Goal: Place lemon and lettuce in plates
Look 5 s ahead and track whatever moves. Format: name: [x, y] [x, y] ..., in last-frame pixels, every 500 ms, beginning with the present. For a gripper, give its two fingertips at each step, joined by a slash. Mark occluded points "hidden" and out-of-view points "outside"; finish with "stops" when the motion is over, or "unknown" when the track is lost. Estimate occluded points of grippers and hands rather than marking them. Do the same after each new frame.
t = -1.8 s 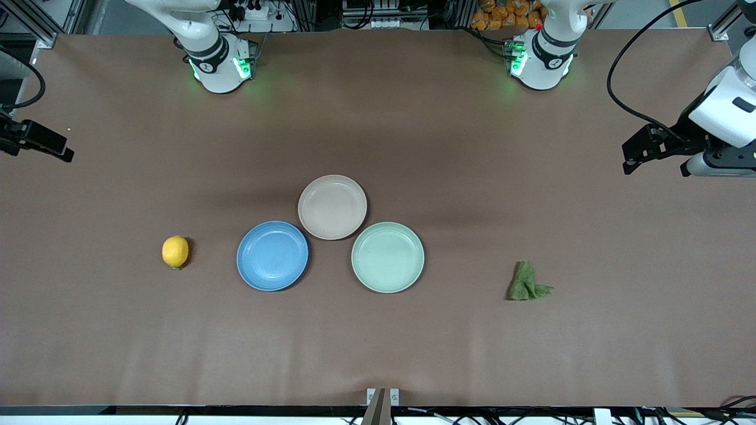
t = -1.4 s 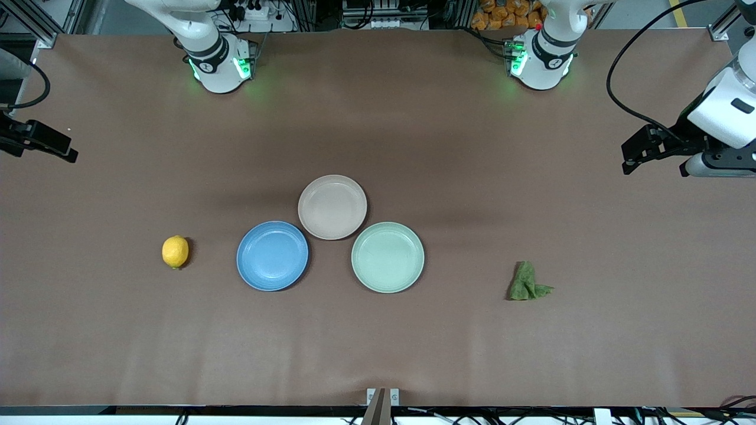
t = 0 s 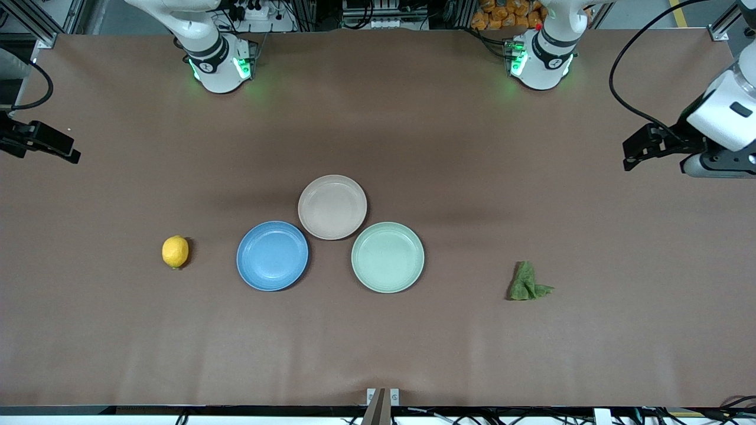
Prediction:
robot's left gripper: [628, 167]/[680, 168] [630, 166]/[681, 167] [633, 167]/[684, 168] [650, 171]/[701, 169] [647, 172]/[697, 171] [644, 173]/[695, 172] [644, 173]/[694, 172] [640, 177]/[689, 176] [598, 209]/[642, 211] [551, 238]/[590, 240] [553, 254]/[590, 254]

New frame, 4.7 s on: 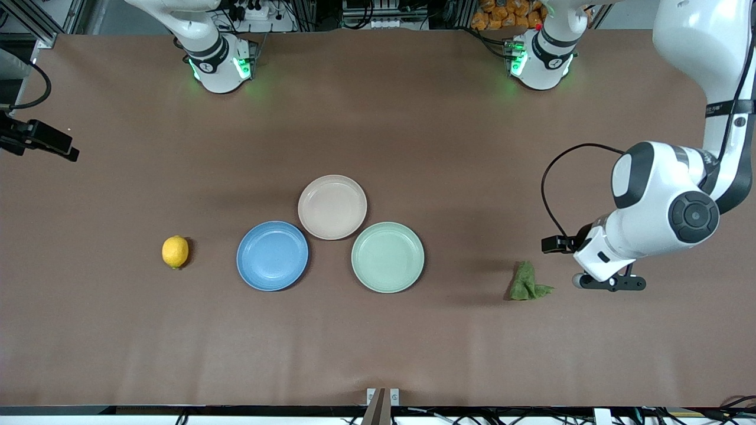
green lettuce leaf: [528, 283] [528, 283] [528, 283] [528, 283] [528, 283] [528, 283] [528, 283] [527, 283] [481, 265] [427, 243] [376, 215]
robot's left gripper: [546, 249]/[583, 251] [556, 260]/[592, 260] [533, 286]/[565, 283] [519, 294]/[549, 290] [513, 294]/[543, 290] [518, 294]/[532, 290] [524, 292]/[525, 292] [526, 292]/[526, 292] [487, 276]/[488, 276] [427, 247]/[428, 247] [376, 211]/[376, 210]
robot's right gripper: [27, 151]/[76, 156] [29, 157]/[78, 162] [37, 167]/[85, 172] [59, 189]/[103, 193] [83, 215]/[123, 219] [89, 238]/[129, 243] [87, 253]/[124, 259] [91, 255]/[126, 262] [97, 254]/[130, 261] [104, 250]/[138, 257] [124, 252]/[155, 258]

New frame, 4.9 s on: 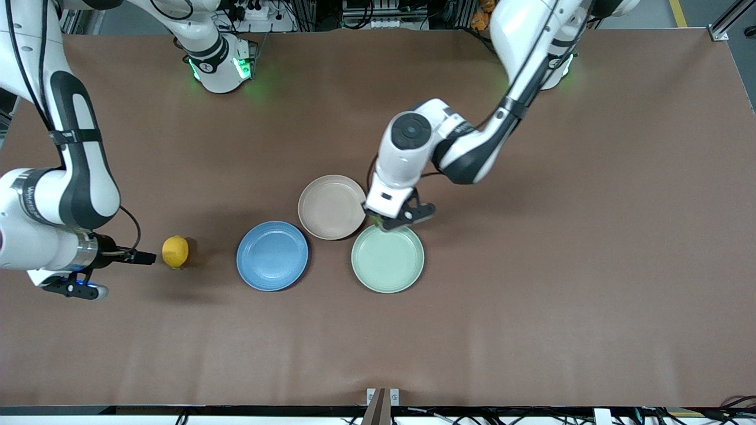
yellow lemon: [175, 251] [175, 251] [175, 251] [175, 251] [175, 251] [175, 251] [175, 251] [174, 251] [193, 257] [229, 256] [258, 251]
green lettuce leaf: [380, 217] [350, 205] [335, 204] [334, 200] stops
robot's left gripper: [382, 214]/[382, 214] [347, 203]/[348, 203] [331, 206]/[332, 205] [315, 190]/[329, 190] [343, 215]/[374, 209] [420, 252]/[451, 237] [530, 285]/[561, 264] [561, 256]/[594, 240] [551, 224]/[583, 212] [549, 219]/[584, 212] [564, 210]/[603, 207]
robot's right gripper: [121, 252]/[153, 258] [143, 253]/[173, 259] [155, 250]/[184, 257] [163, 248]/[191, 255] [163, 247]/[192, 253] [169, 248]/[190, 252] [170, 248]/[188, 252] [167, 248]/[186, 252] [185, 253]/[205, 258] [222, 250]/[242, 256] [254, 243]/[273, 249]

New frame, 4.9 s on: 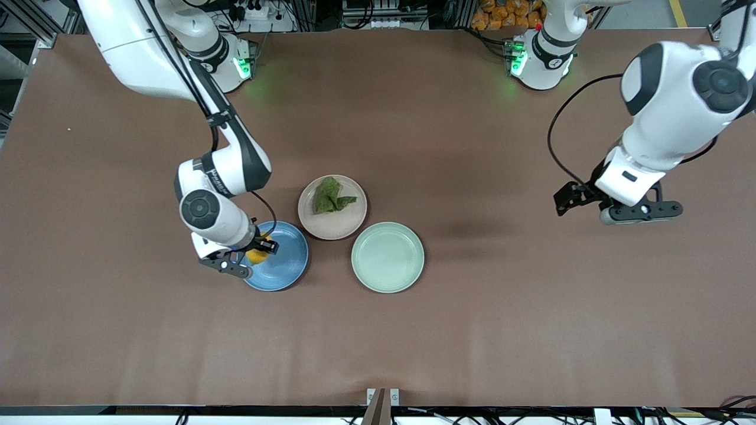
yellow lemon: [256, 250] [269, 252] stops
robot's left gripper: [560, 213]/[599, 210] [604, 188]/[649, 186] [616, 169]/[664, 167] [619, 164]/[669, 165] [618, 163]/[667, 163] [619, 143]/[669, 143] [624, 136]/[674, 136] [613, 139]/[664, 140] stops
robot's right gripper: [251, 243]/[270, 249] [265, 247]/[284, 252] [267, 248]/[287, 250] [258, 249]/[288, 252] [232, 244]/[265, 250] [180, 232]/[216, 237] [152, 222]/[187, 228] [131, 220]/[169, 225] [96, 206]/[140, 213] [69, 193]/[116, 201] [50, 170]/[97, 179]

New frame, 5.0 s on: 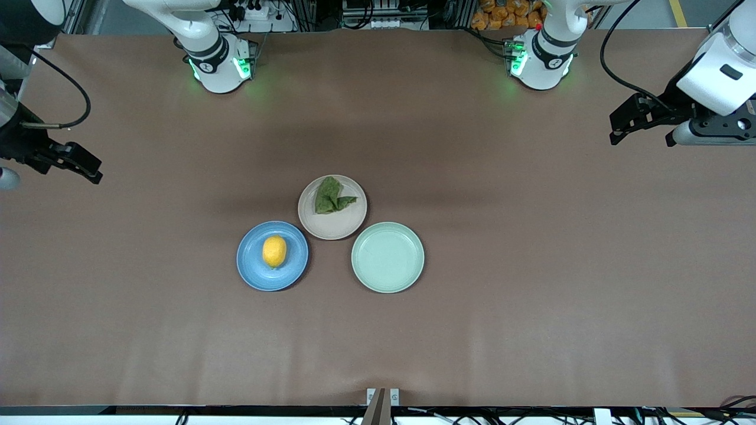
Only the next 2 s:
robot's right gripper: [49, 170]/[97, 179] [24, 154]/[75, 164] [33, 160]/[83, 169] [44, 159]/[92, 168] [45, 155]/[93, 164]

